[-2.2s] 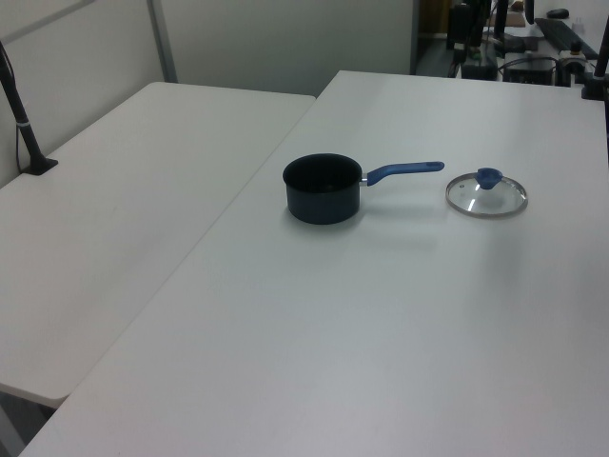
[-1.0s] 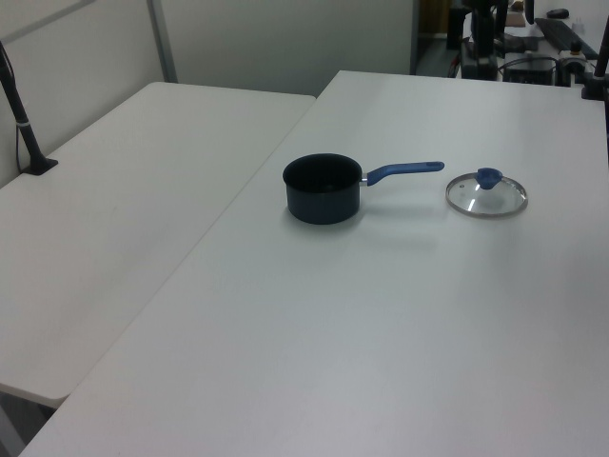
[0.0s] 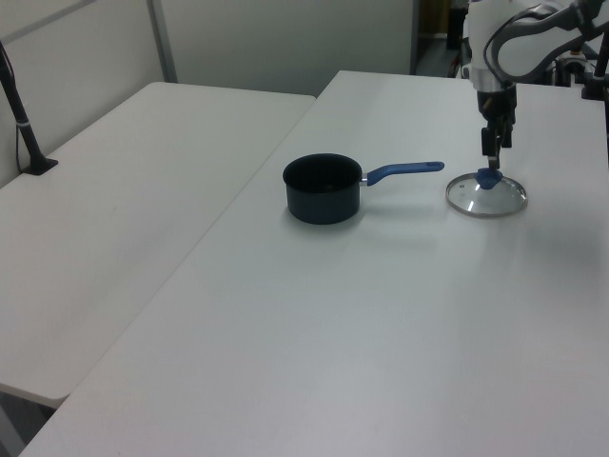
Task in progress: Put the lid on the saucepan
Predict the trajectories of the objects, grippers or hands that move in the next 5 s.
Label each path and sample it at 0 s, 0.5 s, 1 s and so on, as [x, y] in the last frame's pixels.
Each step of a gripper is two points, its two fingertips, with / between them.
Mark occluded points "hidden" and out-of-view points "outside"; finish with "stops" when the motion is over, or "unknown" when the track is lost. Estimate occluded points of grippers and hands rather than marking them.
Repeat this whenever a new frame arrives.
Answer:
glass lid with blue knob: [486, 193] [486, 193] [486, 194] [487, 193] [470, 150] [446, 114] [428, 108] stops
dark saucepan with blue handle: [334, 187] [334, 187] [334, 187] [334, 187] [328, 178] [330, 170] [339, 168] stops
gripper: [507, 149]/[496, 169] [503, 161]/[488, 177] [492, 172]/[475, 188] [491, 186]/[479, 198] [486, 167]/[478, 176] [434, 100]/[424, 107] [429, 104]/[418, 111] stops

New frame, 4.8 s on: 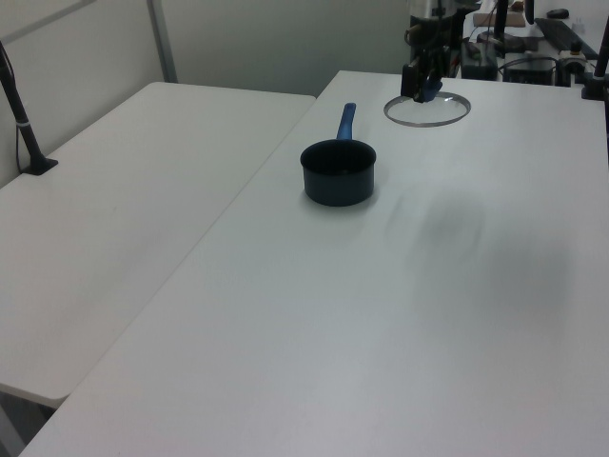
glass lid with blue knob: [427, 107] [427, 107] [443, 119] [436, 127] [387, 123] [350, 133] [347, 146] [346, 151] [353, 155] [366, 154] [366, 154]
dark saucepan with blue handle: [339, 168] [339, 168] [339, 168] [339, 168] [339, 168] [339, 168] [339, 168] [343, 168] [352, 169] [363, 169] [363, 169]
gripper: [429, 104]/[418, 111] [429, 103]/[418, 110] [443, 116]/[434, 124] [438, 121]/[429, 131] [388, 121]/[377, 128] [351, 124]/[338, 131] [350, 139]/[337, 147] [352, 152]/[336, 163] [362, 145]/[335, 163] [427, 79]/[396, 97] [471, 44]/[443, 63]

